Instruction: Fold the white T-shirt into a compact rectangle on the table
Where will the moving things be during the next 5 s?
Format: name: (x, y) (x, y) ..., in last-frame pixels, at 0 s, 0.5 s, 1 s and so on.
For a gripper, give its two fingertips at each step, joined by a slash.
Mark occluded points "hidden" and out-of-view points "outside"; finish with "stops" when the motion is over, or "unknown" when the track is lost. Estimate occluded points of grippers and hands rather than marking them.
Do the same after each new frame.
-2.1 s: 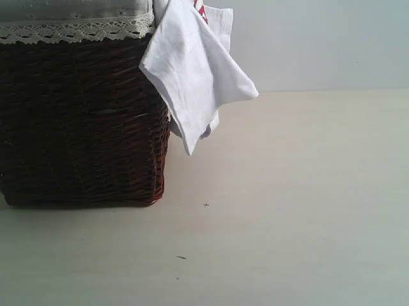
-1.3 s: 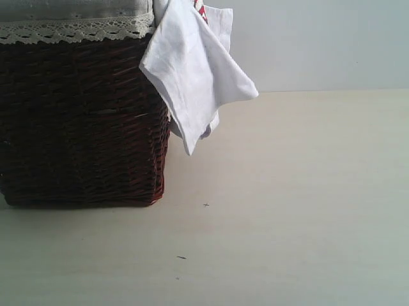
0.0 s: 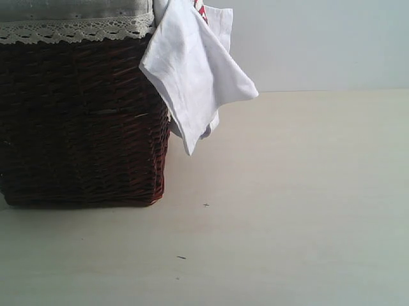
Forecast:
white T-shirt with red lettering: (194, 69) (194, 69) (194, 69) (194, 69) (194, 69) (194, 69) (194, 69) (194, 69) (194, 69) (194, 66) (195, 58)
robot's right gripper: outside outside outside outside outside outside outside (333, 144)/(333, 144) (210, 134)/(225, 121) (181, 145)/(205, 120) (202, 107)/(203, 106)

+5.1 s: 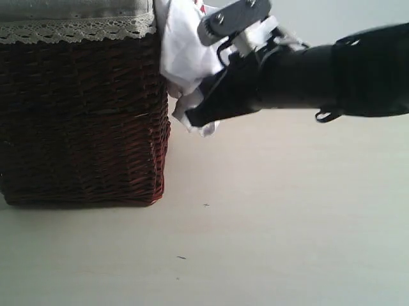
white T-shirt with red lettering: (196, 56) (250, 49) (281, 46) (329, 59) (345, 93) (358, 88) (357, 78) (331, 132) (313, 180) (328, 187) (316, 184)
dark wicker basket with lace trim: (78, 99) (79, 99) (92, 102) (119, 106) (133, 104) (154, 86) (177, 78) stops
robot's left gripper: outside outside outside outside (137, 157)/(137, 157) (202, 85)/(202, 85) (220, 13)/(221, 13) (222, 58)/(229, 65) (239, 76)/(269, 98) (265, 69)/(300, 98) (278, 39)/(323, 50)
robot's right gripper: (209, 84)/(210, 83) outside outside outside outside outside outside outside outside outside outside

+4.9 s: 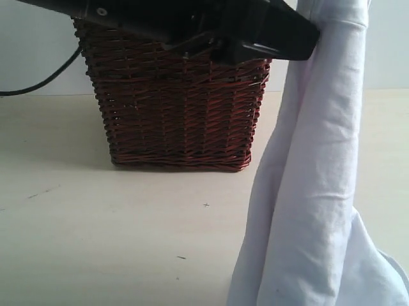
white T-shirt with red lettering: (314, 185) (321, 182) (272, 178) (181, 204) (179, 177) (183, 178) (194, 179) (206, 169) (254, 157) (320, 170) (336, 172)
robot's left gripper: (274, 32)/(318, 46) (307, 93)/(334, 101) (177, 127)/(178, 128) (142, 78)/(143, 79) (130, 36)/(131, 37) (168, 45)/(169, 46) (185, 37)/(186, 38) (194, 51)/(195, 52) (197, 55)/(200, 57) (252, 56)/(282, 65) (292, 116)/(340, 136)
robot's right gripper: outside outside outside outside (298, 127)/(307, 101) (238, 158)/(247, 117) (228, 141)/(238, 96) (262, 72)/(263, 69) outside outside outside

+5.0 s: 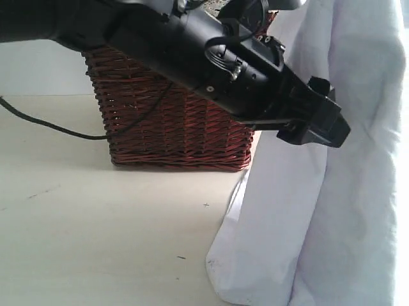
white T-shirt with red lettering: (336, 172) (329, 166) (243, 134) (231, 139) (294, 165) (322, 174) (339, 177) (341, 174) (322, 168) (289, 160) (256, 153)
robot's left gripper: (292, 116)/(340, 136) (287, 120)/(289, 121) (95, 26)/(96, 28) outside outside (131, 195)/(146, 226) (220, 240)/(232, 278) (275, 254)/(289, 292) (290, 277)/outside (307, 265)/(308, 268) (159, 153)/(160, 155)

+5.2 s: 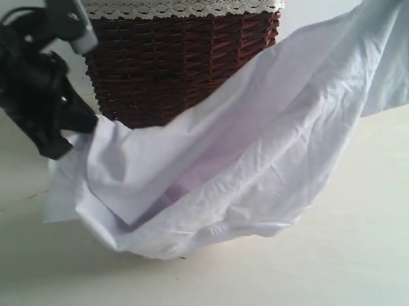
white T-shirt with red lettering: (243, 150) (236, 156) (240, 188) (240, 188) (242, 184) (235, 164) (180, 117) (200, 182) (187, 257) (179, 258) (179, 258)
robot's left gripper: (91, 122)/(92, 124) (51, 107)/(53, 109) (66, 146)/(84, 165) (128, 272)/outside (167, 268)/(173, 280) (85, 165)/(86, 166) outside outside outside (51, 249)/(62, 273) (78, 256)/(92, 274)
robot's right gripper: outside outside outside outside outside outside outside outside (394, 267)/outside (277, 183)/(303, 161) (245, 211)/(270, 197)

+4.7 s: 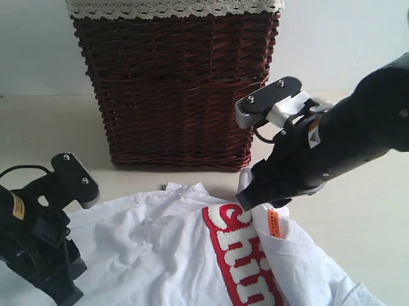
white T-shirt with red lettering: (179, 258) (185, 256) (201, 249) (200, 248) (199, 246) (199, 245) (202, 245) (196, 248) (190, 251) stops
robot's left gripper: (70, 253)/(83, 273) (81, 253)/(94, 271) (89, 236)/(104, 253) (82, 243)/(97, 257) (51, 188)/(69, 195) outside outside outside outside outside (86, 301)/outside
robot's right gripper: (252, 195)/(278, 178) (258, 219)/(269, 213) (356, 176)/(357, 175) (338, 134)/(375, 115) (348, 207)/(351, 191) (314, 223)/(317, 207) (313, 222)/(317, 207) (323, 227)/(326, 211) (343, 260)/(345, 241) (345, 267)/(346, 230) (324, 266)/(324, 264)

